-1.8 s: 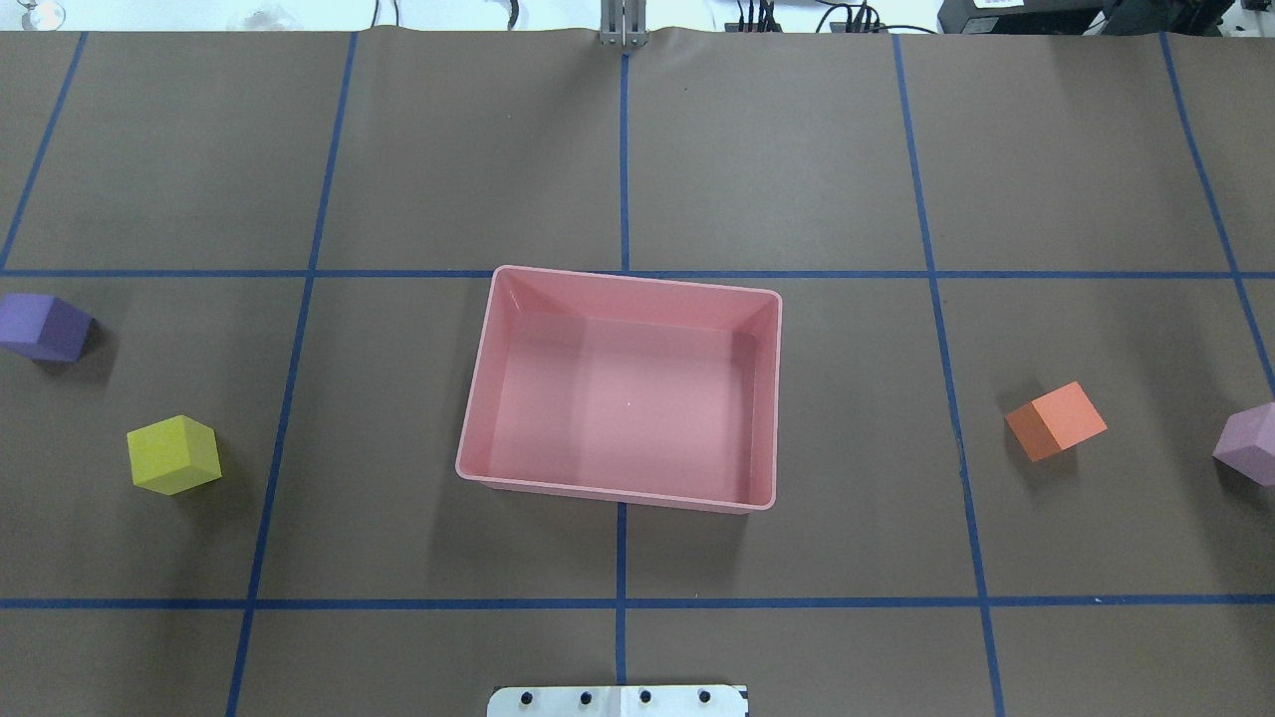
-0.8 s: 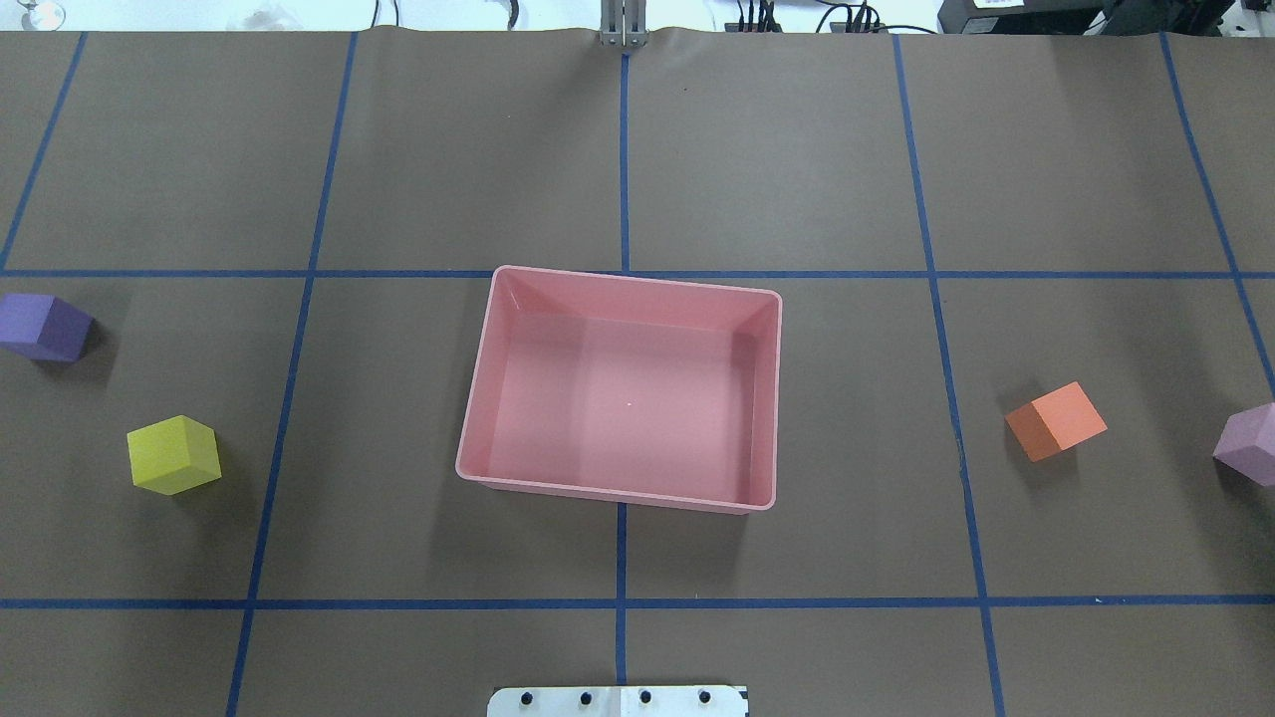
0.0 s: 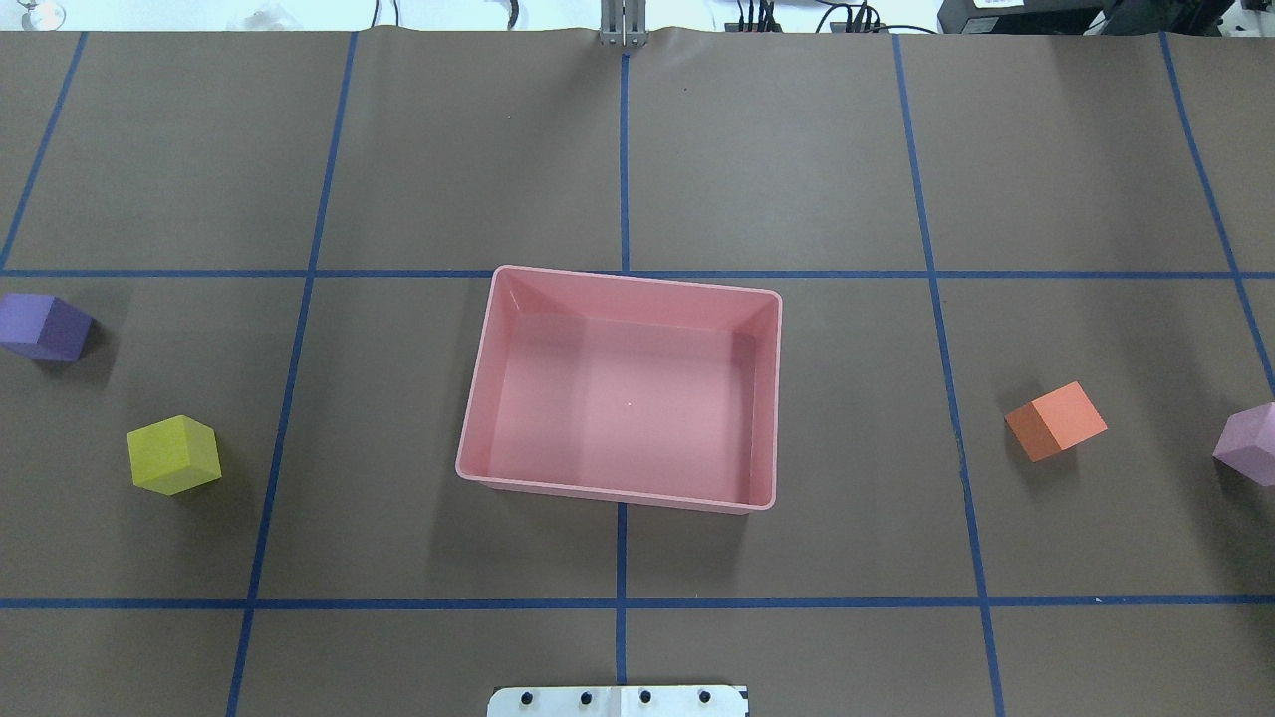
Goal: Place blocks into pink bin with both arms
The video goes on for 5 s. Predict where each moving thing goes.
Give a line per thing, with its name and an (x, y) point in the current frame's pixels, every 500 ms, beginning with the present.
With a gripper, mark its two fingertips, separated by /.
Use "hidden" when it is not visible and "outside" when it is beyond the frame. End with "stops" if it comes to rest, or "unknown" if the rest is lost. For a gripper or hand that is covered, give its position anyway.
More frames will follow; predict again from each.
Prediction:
purple block: (44, 327) (44, 327) (44, 327) (44, 327) (46, 327) (95, 325) (222, 315) (348, 306) (454, 355) (550, 435) (574, 454)
robot's left gripper: outside outside outside/(39, 303) outside/(52, 322) (8, 321)/(58, 333) (27, 313)/(71, 324) (94, 266)/(141, 275) (286, 280)/(336, 281) (480, 345)/(536, 343) (509, 392)/(589, 394) (319, 339)/(412, 361)
robot's right gripper: outside outside outside outside outside outside outside (1265, 271)/outside (1155, 283)/(1227, 270) (1058, 322)/(1130, 309) (1029, 370)/(1098, 351)

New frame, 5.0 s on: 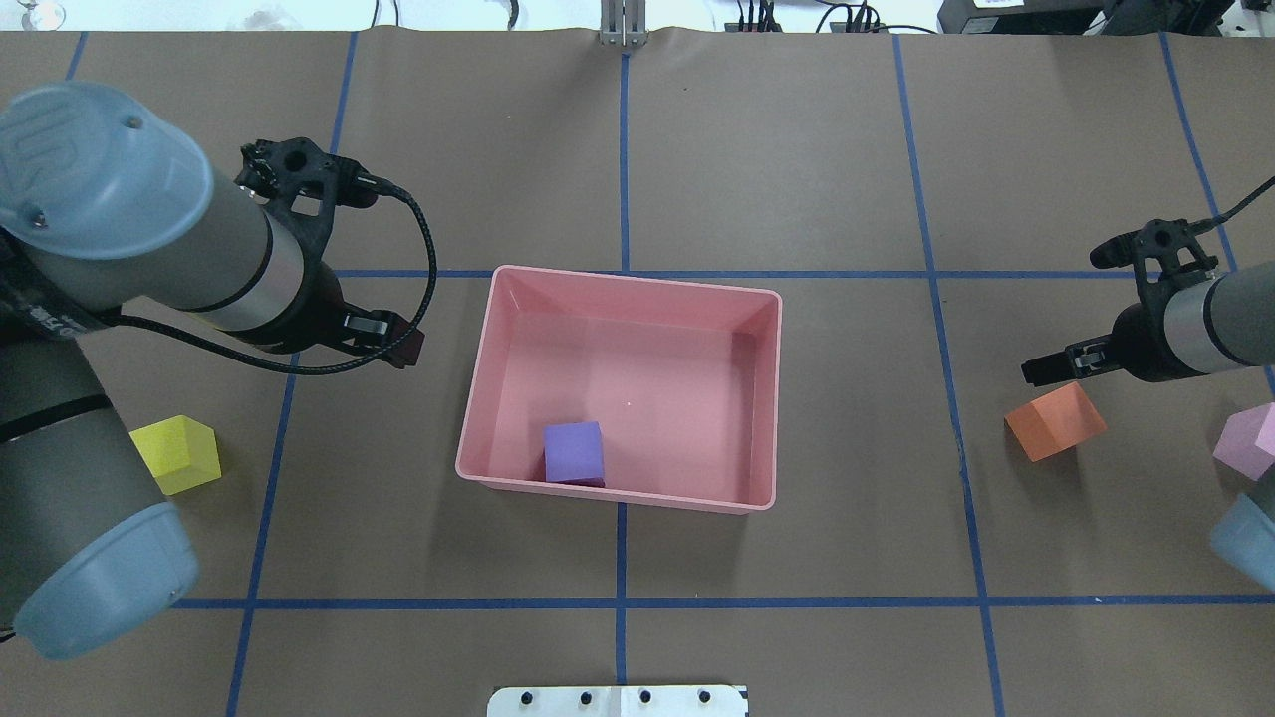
orange block: (1056, 420) (1056, 420) (1039, 418) (1008, 399) (938, 339) (847, 293) (765, 350) (727, 398) stops
robot's left gripper: (314, 336)/(407, 359) (289, 323)/(382, 348) (291, 322)/(383, 346) (287, 319)/(379, 344) (224, 303)/(310, 338) (137, 337)/(214, 373) (87, 361)/(157, 391) (61, 367)/(138, 380) (55, 378)/(138, 367) (91, 408)/(173, 388) (106, 438)/(189, 420)
robot's right gripper: (1028, 372)/(1097, 353) (1029, 403)/(1095, 381) (1025, 419)/(1089, 400) (981, 400)/(1027, 392) (916, 318)/(967, 316) (821, 267)/(881, 274) (729, 326)/(788, 336) (696, 334)/(784, 349) (744, 267)/(834, 278) (841, 218)/(931, 217) (909, 213)/(998, 204)

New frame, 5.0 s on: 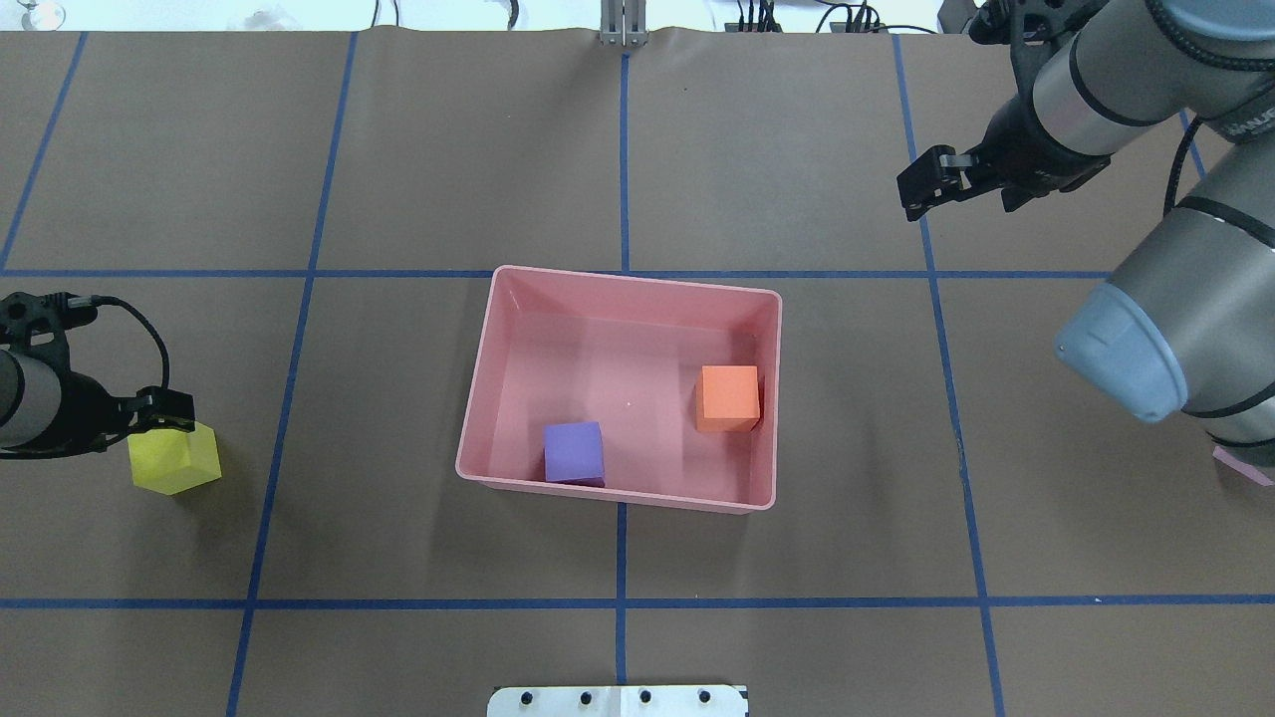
yellow block: (173, 454) (172, 456) (170, 457) (195, 439) (363, 356) (485, 299) (594, 318) (624, 335) stops
robot's left gripper: (106, 440)/(189, 422) (113, 458)/(195, 443) (141, 463)/(197, 454) (172, 440)/(225, 432) (333, 348)/(391, 339) (474, 286)/(530, 278) (485, 266)/(573, 259) (347, 236)/(437, 251) (166, 197)/(252, 231) (73, 173)/(154, 220) (25, 179)/(104, 228)
robot's right gripper: (911, 213)/(999, 205) (926, 220)/(1014, 210) (932, 224)/(1020, 214) (960, 225)/(1048, 211) (1061, 244)/(1144, 225) (1199, 287)/outside outside outside outside outside outside

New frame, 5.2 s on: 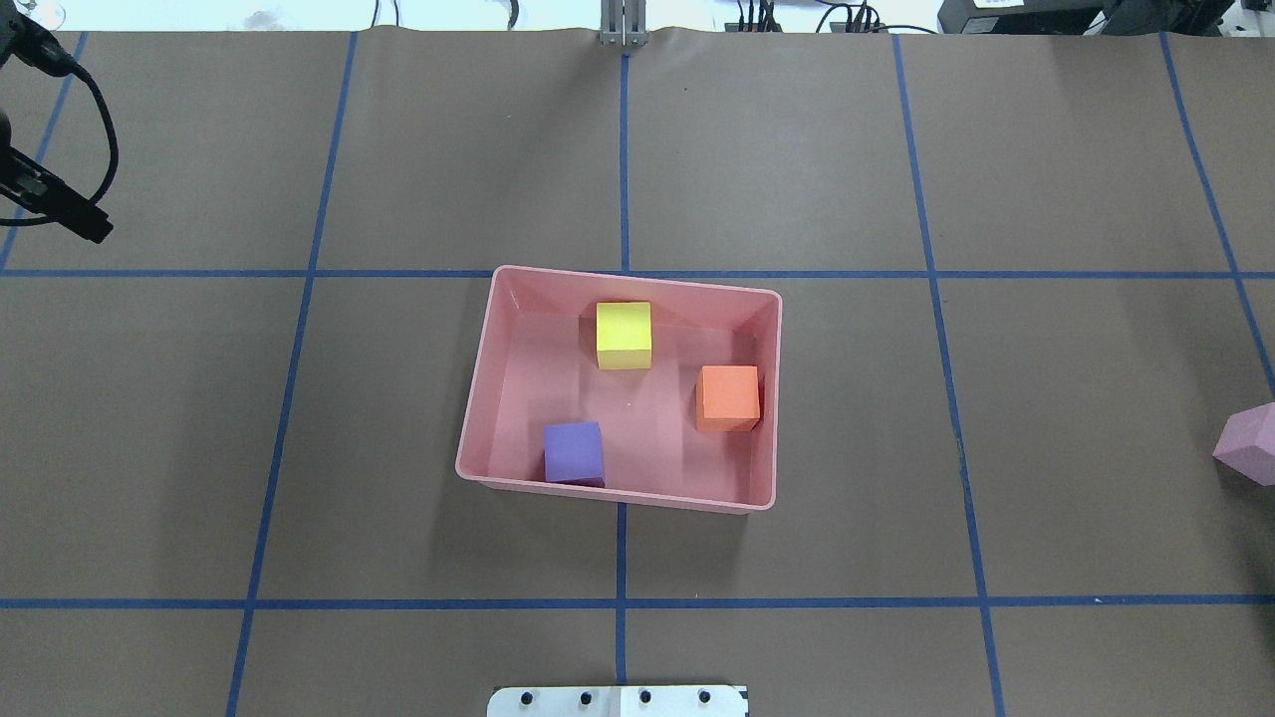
pink block: (1251, 442) (1251, 442) (1253, 440) (1253, 440) (1248, 432) (1220, 393) (1137, 316) (994, 251) (836, 255) (769, 321) (719, 396)
robot's left gripper: (23, 183)/(101, 232) (21, 186)/(99, 235) (20, 187)/(97, 236) (20, 187)/(98, 236) (21, 188)/(99, 236) (20, 188)/(98, 236) (19, 189)/(98, 236) (5, 200)/(90, 240) outside outside outside
robot's right gripper: outside outside (1270, 460)/outside (1266, 467)/outside (1265, 467)/outside (1223, 421)/(1249, 391) (1117, 324)/(1153, 309) (966, 251)/(1011, 253) (807, 238)/(862, 248) (666, 318)/(735, 331) (627, 347)/(718, 362)

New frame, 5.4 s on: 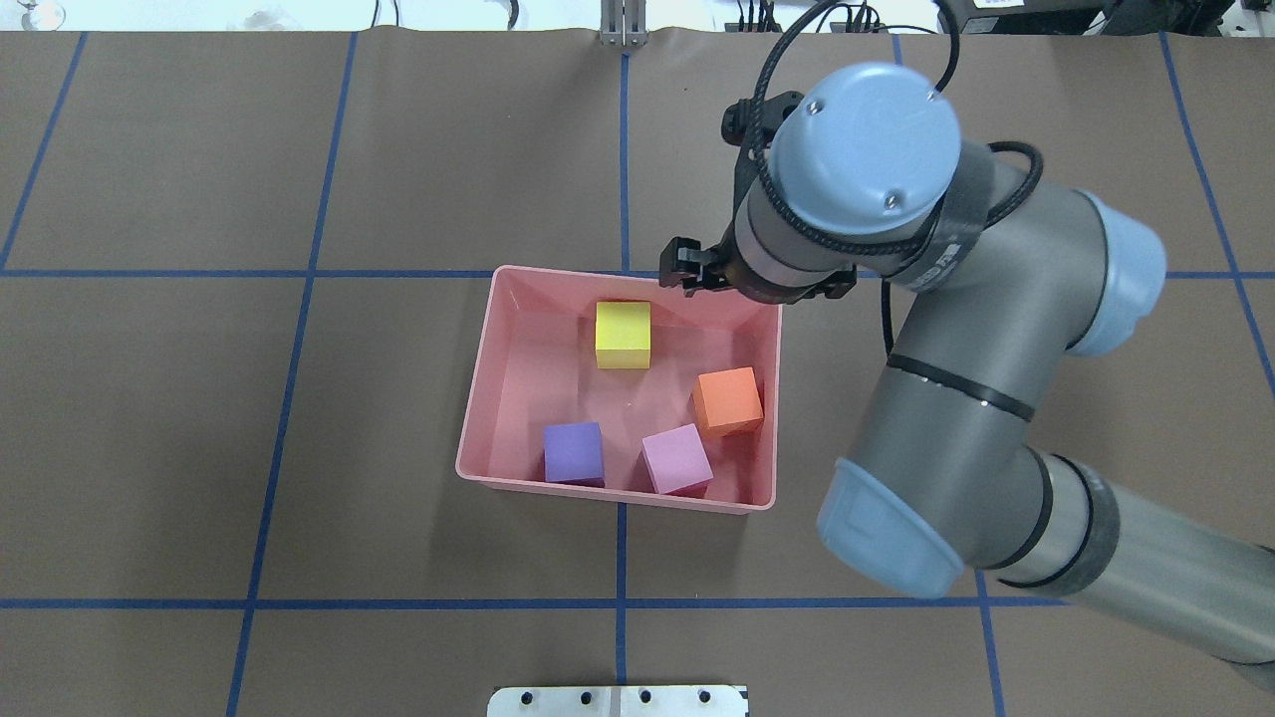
robot's right gripper: (695, 287)/(788, 293) (871, 206)/(961, 191) (1058, 183)/(1141, 153) (1262, 222)/outside outside outside outside outside outside outside outside

